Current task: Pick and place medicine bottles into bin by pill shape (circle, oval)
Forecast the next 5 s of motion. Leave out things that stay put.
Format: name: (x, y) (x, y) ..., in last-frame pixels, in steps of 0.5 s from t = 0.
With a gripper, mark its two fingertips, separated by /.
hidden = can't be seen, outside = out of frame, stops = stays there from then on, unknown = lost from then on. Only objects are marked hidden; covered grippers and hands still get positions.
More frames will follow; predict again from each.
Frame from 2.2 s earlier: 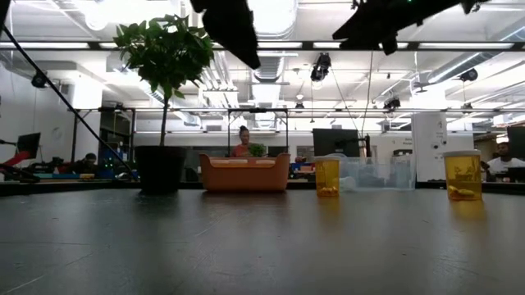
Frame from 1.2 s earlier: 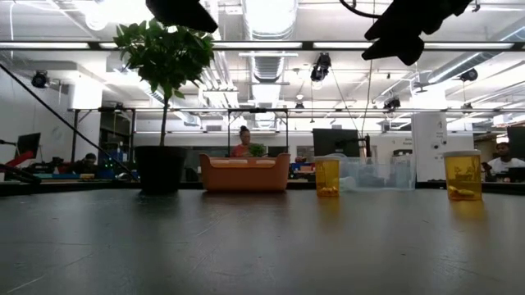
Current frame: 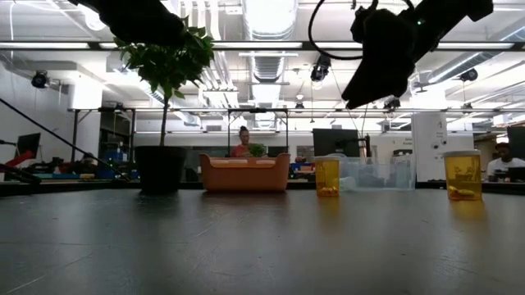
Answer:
small amber pill bottle: (327, 176) (327, 176) (327, 176) (327, 176) (327, 176) (327, 176) (327, 176) (325, 176) (307, 155) (284, 127) (269, 103)
left gripper: (180, 46)/(185, 29) (183, 47)/(188, 32) (186, 47)/(192, 36) (187, 48)/(193, 40) (183, 50)/(189, 43) (180, 51)/(185, 46) stops
right gripper: (342, 98)/(347, 108) (335, 88)/(339, 98) (328, 79)/(332, 88) (322, 82)/(328, 89) (318, 103)/(330, 107) (315, 126)/(333, 127) (312, 158)/(336, 156) (315, 168)/(335, 163) (299, 146)/(317, 143) (277, 116)/(296, 117) (262, 93)/(281, 98)

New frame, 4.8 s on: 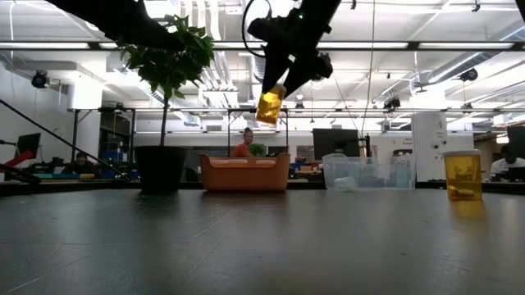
small amber pill bottle: (271, 104) (267, 101) (260, 105) (252, 110) (253, 115) (254, 129) (257, 158) (256, 167) hidden hidden hidden
left gripper: (180, 51)/(185, 46) (180, 51)/(185, 46) (180, 51)/(185, 46) (180, 51)/(185, 46) (180, 51)/(185, 46) (180, 51)/(185, 46) (180, 51)/(185, 46) (180, 51)/(185, 46) (180, 53)/(185, 48) (180, 55)/(185, 50) (188, 43)/(193, 37)
right gripper: (263, 93)/(282, 99) (261, 91)/(278, 96) (253, 96)/(271, 100) (246, 101)/(263, 105) (246, 108)/(262, 108) (249, 123)/(263, 120) (252, 152)/(265, 148) (251, 152)/(265, 148) (250, 130)/(264, 129) (257, 114)/(270, 114) (329, 75)/(337, 80)

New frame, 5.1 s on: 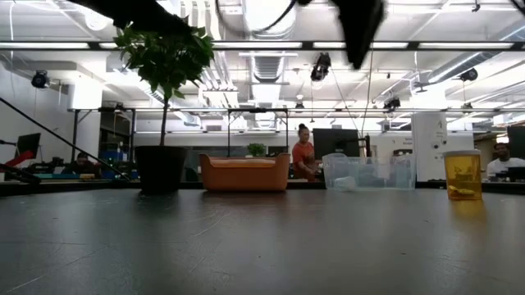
left gripper: (190, 39)/(196, 32) (191, 21)/(197, 16) (194, 11)/(199, 5) (194, 7)/(200, 2) stops

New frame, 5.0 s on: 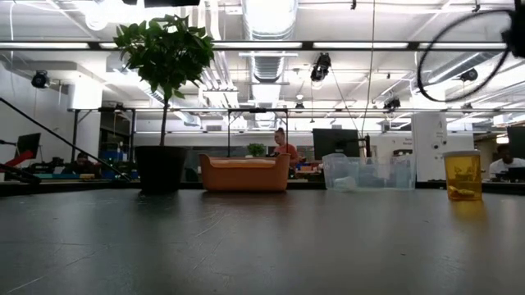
small pink bottle: hidden (473, 58) (399, 64) (374, 104) (372, 146) (369, 165) (367, 170) stops
left gripper: (195, 6)/(200, 2) (196, 7)/(201, 2) (197, 10)/(202, 5) (203, 26)/(208, 21) (205, 34)/(210, 29) (206, 38)/(211, 33) (206, 38)/(211, 33) (206, 38)/(211, 33) (207, 38)/(212, 33) (216, 31)/(225, 20) outside
right gripper: outside (461, 48)/(487, 46) (392, 56)/(410, 55) (367, 100)/(380, 98) (367, 142)/(378, 140) (363, 161)/(373, 158) (359, 160)/(370, 159) (358, 156)/(369, 157) (363, 118)/(373, 122) (366, 89)/(370, 97) outside

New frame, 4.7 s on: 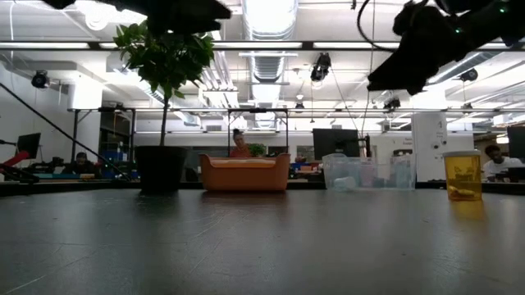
left gripper: (221, 27)/(231, 14) outside outside outside outside (448, 105)/(491, 100) (448, 108)/(490, 102) (446, 124)/(486, 117) (443, 130)/(490, 123) (441, 145)/(490, 140) (439, 164)/(487, 161)

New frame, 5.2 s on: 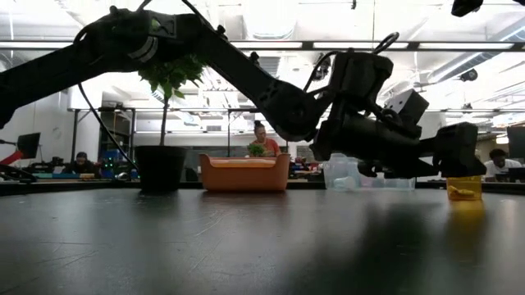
large amber pill bottle: (463, 175) (463, 175) (463, 175) (463, 175) (465, 128) (424, 87) (330, 72) (256, 71) (222, 79) (207, 88) (194, 94)
left gripper: (439, 171)/(486, 170) (441, 173)/(487, 170) (441, 168)/(486, 163) (445, 168)/(481, 164) (450, 121)/(485, 118) (416, 78)/(441, 75) (327, 67)/(344, 59) (260, 69)/(266, 55) (230, 78)/(231, 61) (216, 87)/(215, 69) (205, 94)/(202, 75)
right gripper: outside outside outside outside outside outside (384, 0)/(376, 12) (344, 19)/(340, 27) (291, 28)/(291, 33) (246, 22)/(249, 28) (210, 17)/(215, 24)

